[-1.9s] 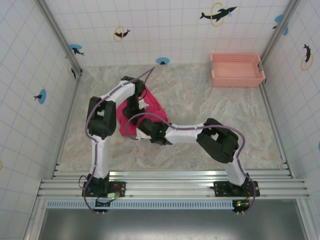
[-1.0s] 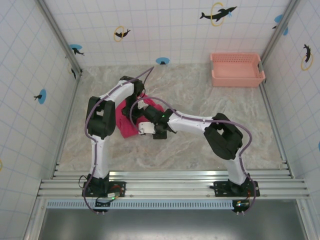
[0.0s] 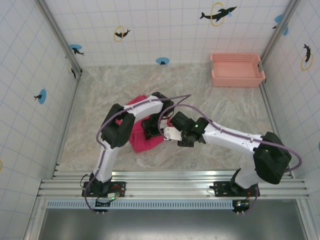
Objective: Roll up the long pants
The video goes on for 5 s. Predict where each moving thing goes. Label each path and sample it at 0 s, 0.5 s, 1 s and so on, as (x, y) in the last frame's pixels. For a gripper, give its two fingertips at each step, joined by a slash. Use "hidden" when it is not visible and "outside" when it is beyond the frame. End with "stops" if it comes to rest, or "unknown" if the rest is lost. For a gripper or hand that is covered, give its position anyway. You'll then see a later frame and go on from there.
pink long pants: (143, 124) (144, 127) (142, 125) (144, 123) (145, 123) (145, 122) (145, 122) (142, 120) (146, 136) (148, 138) (148, 132)
robot's left gripper: (147, 140)/(147, 140) (148, 143)/(148, 143) (146, 139)/(146, 139) (153, 124)/(154, 125) (129, 109)/(129, 109) (126, 111)/(126, 111) (124, 106)/(124, 106) (125, 105)/(126, 105) (126, 101)/(127, 101) (152, 112)/(152, 112) (135, 101)/(135, 101)
robot's right gripper: (182, 141)/(182, 132) (181, 149)/(181, 138) (174, 142)/(174, 132) (177, 132)/(179, 121) (174, 140)/(174, 129) (166, 143)/(165, 132) (165, 140)/(164, 129) (156, 132)/(156, 126) (158, 147)/(158, 145) (158, 151)/(159, 149) (152, 142)/(153, 142)

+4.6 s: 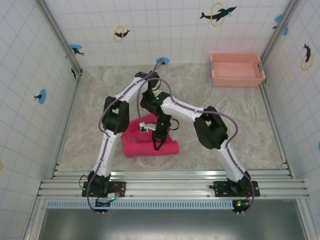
pink long pants: (149, 137) (148, 131) (147, 124) (147, 118) (150, 115) (153, 111) (154, 109) stops
robot's left gripper: (155, 113)/(155, 113) (128, 90)/(128, 90) (136, 112)/(136, 112) (134, 106)/(134, 106) (138, 113)/(138, 113) (145, 108)/(145, 108) (146, 108)/(146, 108) (146, 108)/(146, 108) (147, 109)/(147, 109) (144, 107)/(152, 106) (126, 96)/(141, 95)
robot's right gripper: (157, 149)/(158, 148) (150, 137)/(152, 137) (146, 129)/(148, 130) (150, 123)/(152, 125) (152, 121)/(154, 122) (155, 116)/(161, 118) (158, 131)/(163, 120) (152, 133)/(154, 120) (158, 119)/(160, 113) (156, 120)/(158, 115) (155, 114)/(158, 114)

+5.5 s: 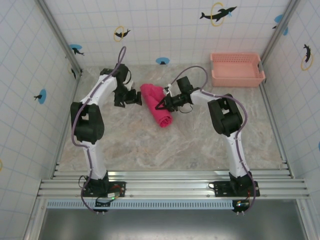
pink long pants: (157, 104) (158, 104) (160, 104) (166, 101) (175, 91) (184, 76) (186, 75) (186, 74) (185, 75) (183, 77) (182, 79)
robot's left gripper: (126, 106)/(141, 105) (138, 105)/(150, 98) (150, 103)/(161, 95) (162, 101)/(164, 99) (167, 86)/(169, 83) (180, 75)/(181, 71) (183, 74)/(184, 71) (184, 74)/(184, 70) (182, 74)/(183, 70) (182, 73)/(182, 69) (181, 77)/(182, 74)
robot's right gripper: (156, 108)/(158, 110) (158, 108)/(159, 110) (158, 108)/(160, 110) (165, 106)/(167, 108) (212, 104)/(217, 108) (215, 98)/(223, 101) (209, 95)/(214, 107) (202, 69)/(198, 81) (206, 74)/(203, 87) (193, 79)/(191, 91) (188, 81)/(187, 94)

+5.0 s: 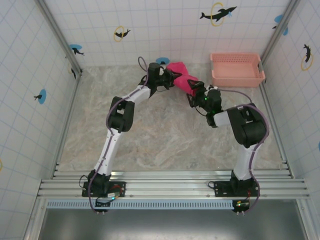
pink long pants: (182, 79) (179, 77) (184, 68) (198, 56) (234, 40) (231, 70) stops
robot's left gripper: (181, 78)/(182, 75) (179, 79)/(180, 75) (175, 72)/(176, 62) (166, 48)/(163, 34) (159, 74)/(158, 60) (160, 74)/(159, 61) (158, 84)/(160, 72) (125, 84)/(138, 78) (108, 115)/(124, 118) (112, 110)/(128, 115) (112, 108)/(128, 114)
robot's right gripper: (189, 80)/(188, 93) (189, 77)/(188, 88) (188, 67)/(188, 70) (206, 52)/(206, 56) (243, 37)/(243, 41) (238, 68)/(238, 73) (240, 67)/(245, 82) (243, 99)/(255, 113) (222, 118)/(240, 121) (215, 111)/(232, 110) (214, 110)/(231, 108)

